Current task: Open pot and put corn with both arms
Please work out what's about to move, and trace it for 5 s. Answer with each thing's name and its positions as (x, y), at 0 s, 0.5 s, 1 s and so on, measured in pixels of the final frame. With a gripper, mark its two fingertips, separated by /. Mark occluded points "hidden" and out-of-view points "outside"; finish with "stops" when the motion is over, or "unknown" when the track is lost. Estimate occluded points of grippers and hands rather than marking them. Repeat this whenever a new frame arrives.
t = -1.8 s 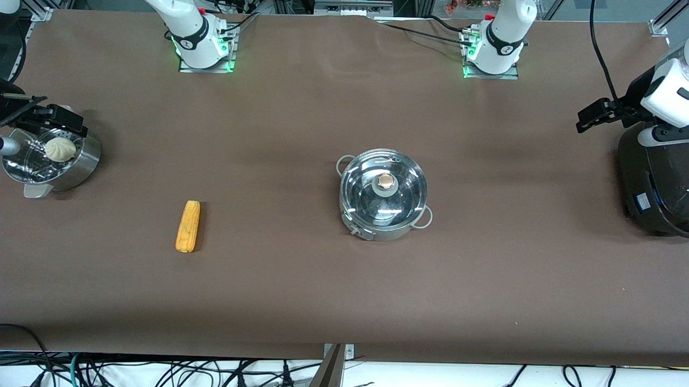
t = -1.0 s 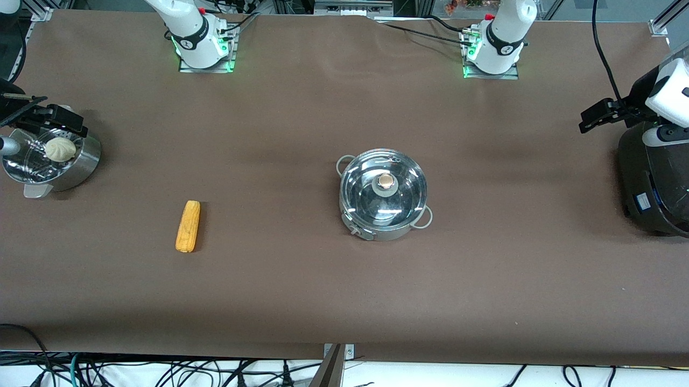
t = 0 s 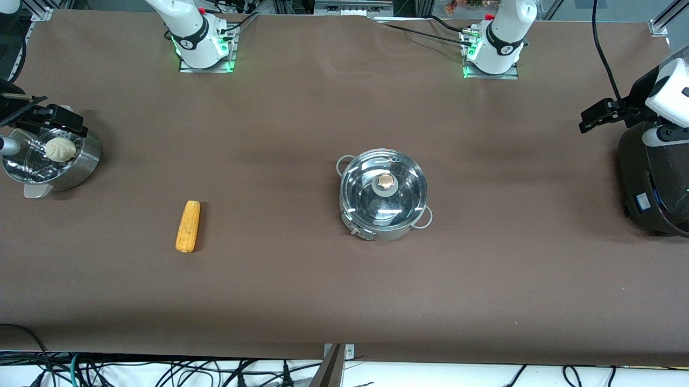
robot's left gripper: (582, 128)/(625, 123) (582, 128)/(625, 123) (582, 128)/(624, 123) (572, 129)/(614, 125) (508, 141)/(547, 137) (429, 150)/(465, 145) (397, 160)/(432, 155) (366, 179)/(399, 175) (365, 191)/(397, 187) (366, 190)/(397, 186) (367, 182)/(397, 180)
robot's right gripper: (41, 130)/(84, 133) (41, 130)/(84, 133) (40, 131)/(83, 134) (54, 153)/(95, 156) (99, 196)/(134, 197) (140, 217)/(170, 219) (166, 217)/(195, 219) (176, 223)/(203, 225) (183, 226)/(201, 227) (186, 226)/(198, 227) (184, 225)/(194, 226)

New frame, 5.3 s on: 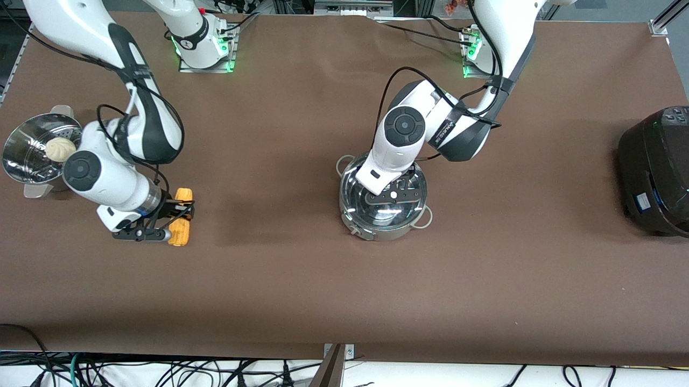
yellow corn cob: (181, 217) (176, 204) (194, 200) (225, 192) (262, 185) (328, 182) (366, 185) (382, 188) (378, 192) (372, 194) (366, 196)
glass pot lid with knob: (383, 188) (383, 188) (385, 188) (396, 186) (442, 183) (501, 195) (531, 200) (526, 194) (521, 191) stops
robot's left gripper: (369, 182)/(394, 180) (373, 181)/(392, 180) (375, 181)/(392, 180) (386, 175)/(403, 173) (433, 173)/(453, 172) (506, 184)/(525, 187) (537, 196)/(554, 200) (523, 185)/(539, 189) (518, 182)/(537, 186) (532, 184)/(563, 191) (551, 181)/(586, 184)
robot's right gripper: (177, 216)/(188, 217) (172, 204)/(184, 204) (190, 201)/(203, 200) (219, 193)/(232, 192) (256, 185)/(268, 185) (326, 179)/(338, 180) (368, 180)/(379, 181) (379, 183)/(390, 184) (371, 189)/(388, 191) (364, 186)/(394, 189) (357, 178)/(390, 181)

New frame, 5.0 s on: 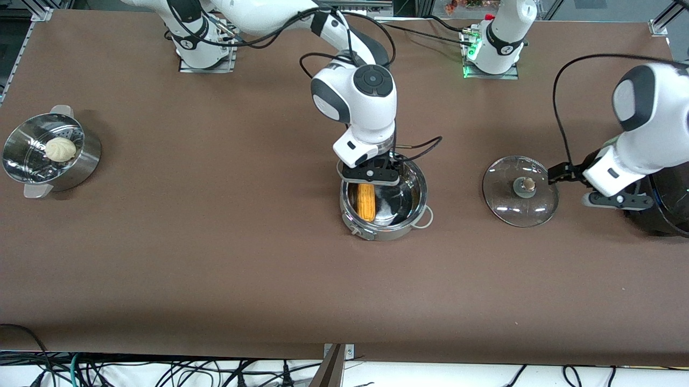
robot's left gripper: (550, 181)/(585, 184) (581, 154)/(622, 156) (589, 137)/(632, 138) (594, 136)/(638, 137) (594, 134)/(638, 134) (595, 134)/(639, 134) (595, 132)/(638, 132) stops
robot's right gripper: (357, 178)/(390, 181) (298, 179)/(335, 181) (182, 189)/(223, 193) (113, 187)/(156, 194) (62, 172)/(106, 180) (62, 165)/(102, 170) (35, 131)/(75, 139) (38, 124)/(78, 130) (45, 116)/(88, 119) (46, 121)/(89, 125) (50, 127)/(92, 131)

